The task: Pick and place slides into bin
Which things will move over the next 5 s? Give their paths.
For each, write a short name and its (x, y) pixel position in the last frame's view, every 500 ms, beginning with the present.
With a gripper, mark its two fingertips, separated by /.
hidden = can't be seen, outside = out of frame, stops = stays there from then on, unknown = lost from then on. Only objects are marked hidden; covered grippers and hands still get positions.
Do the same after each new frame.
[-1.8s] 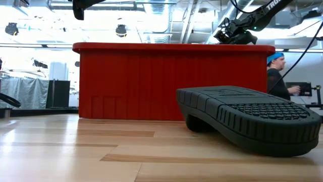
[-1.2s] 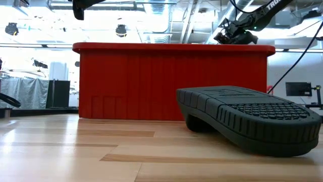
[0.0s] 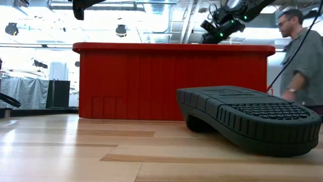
robot's right gripper: (192, 56)/(192, 54) (190, 35)/(189, 35) (199, 32)/(198, 34) outside outside outside (243, 58)/(245, 60) (208, 62)/(217, 74) (208, 73)/(223, 88) (207, 80)/(222, 93) (207, 88)/(221, 102)

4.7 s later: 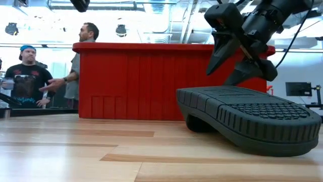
black slide sandal: (249, 120) (248, 120) (248, 119) (241, 109) (229, 65) (183, 17) (184, 6) (196, 32) hidden hidden hidden
robot's right gripper: (205, 79)/(219, 93) (205, 88)/(219, 103) (204, 88)/(215, 102) (204, 88)/(205, 89) (192, 52)/(193, 55) outside outside (200, 14)/(201, 14) (190, 53)/(190, 53) (183, 72)/(183, 72) (180, 72)/(180, 71)

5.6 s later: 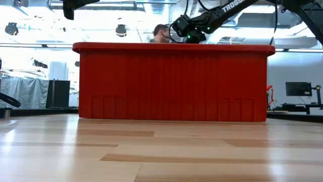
robot's right gripper: (181, 72)/(181, 72) (177, 79)/(178, 77) (176, 80)/(176, 77) (178, 84)/(179, 79) (173, 44)/(176, 41) (191, 1)/(191, 1) (196, 25)/(196, 25) (190, 66)/(190, 66) (196, 83)/(196, 83) (191, 88)/(191, 88) (180, 89)/(180, 89)

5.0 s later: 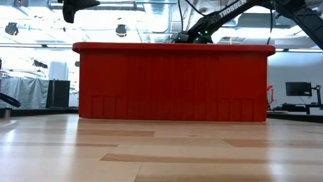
robot's right gripper: (180, 89)/(180, 89) (168, 87)/(168, 87) (167, 92)/(167, 92) (176, 99)/(176, 99) (180, 97)/(180, 97) (171, 91)/(171, 91) (169, 97)/(169, 97) (177, 111)/(177, 111) (185, 103)/(185, 103) (187, 87)/(187, 87) (174, 34)/(174, 34)

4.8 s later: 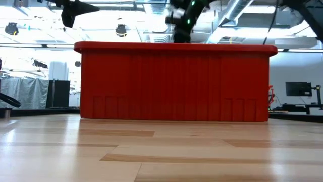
robot's left gripper: (100, 8)/outside (96, 3)/outside outside outside outside outside outside (55, 7)/outside (63, 32)/(50, 17) stops
robot's right gripper: (172, 56)/(172, 56) (188, 8)/(188, 8) outside outside outside outside outside outside outside stops

